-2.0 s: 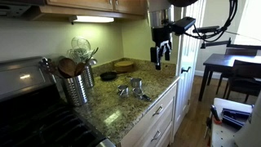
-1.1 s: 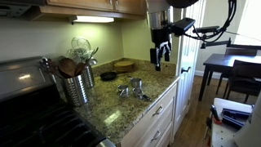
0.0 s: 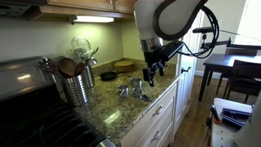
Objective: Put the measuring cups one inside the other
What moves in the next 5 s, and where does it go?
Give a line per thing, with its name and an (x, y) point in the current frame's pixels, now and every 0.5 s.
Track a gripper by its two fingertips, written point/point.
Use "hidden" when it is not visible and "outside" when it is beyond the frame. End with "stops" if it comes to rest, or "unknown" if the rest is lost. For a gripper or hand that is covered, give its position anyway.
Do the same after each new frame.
small steel measuring cup: (140, 94) (140, 94) (140, 94) (140, 94) (140, 94) (140, 94) (140, 94) (137, 91) (132, 84) (127, 79) (125, 82)
gripper: (161, 76)/(152, 85) (160, 82)/(150, 91) (157, 86)/(146, 94) (153, 85)/(143, 93) (148, 91)/(139, 98) (145, 94)/(139, 99) (143, 95)/(140, 98) (142, 93)/(139, 96) (137, 87)/(134, 89) (132, 83)/(129, 85) (128, 83)/(125, 85)

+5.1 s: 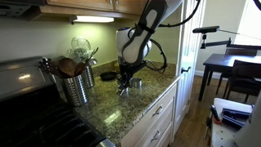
gripper: (128, 84)/(125, 86) (128, 86)/(125, 88) (129, 86)/(127, 88) (130, 85)/(125, 89) (130, 82)/(123, 89) (130, 81)/(122, 88) (129, 82)/(120, 88) stops

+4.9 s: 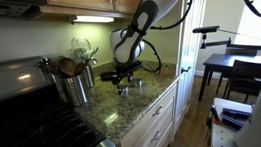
small steel measuring cup: (124, 88) (124, 88) (124, 88) (124, 88) (124, 88) (125, 87) (125, 87) (126, 85) (127, 84) (127, 82) (129, 78)
medium steel measuring cup: (123, 90) (123, 90) (123, 90) (123, 90) (123, 90) (123, 90) (124, 89) (124, 88) (125, 86) (125, 84) (127, 81)
gripper: (129, 82)/(119, 88) (127, 83)/(117, 89) (126, 84)/(116, 90) (126, 85)/(117, 90) (125, 85)/(118, 90) (126, 85)/(118, 89) (127, 84)/(119, 89) (127, 84)/(119, 89) (129, 83)/(121, 88) (128, 79)/(121, 84) (131, 75)/(123, 80)

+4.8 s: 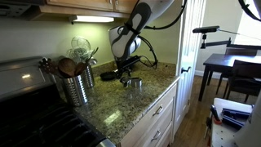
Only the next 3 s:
small steel measuring cup: (127, 80) (131, 76) (135, 77) (137, 78) (137, 79) stops
medium steel measuring cup: (125, 82) (130, 78) (134, 79) (135, 80) (136, 81) stops
gripper: (129, 77)/(122, 82) (134, 74)/(126, 78) (138, 74)/(130, 78) (139, 75)/(132, 79) (139, 76)/(132, 81) stops

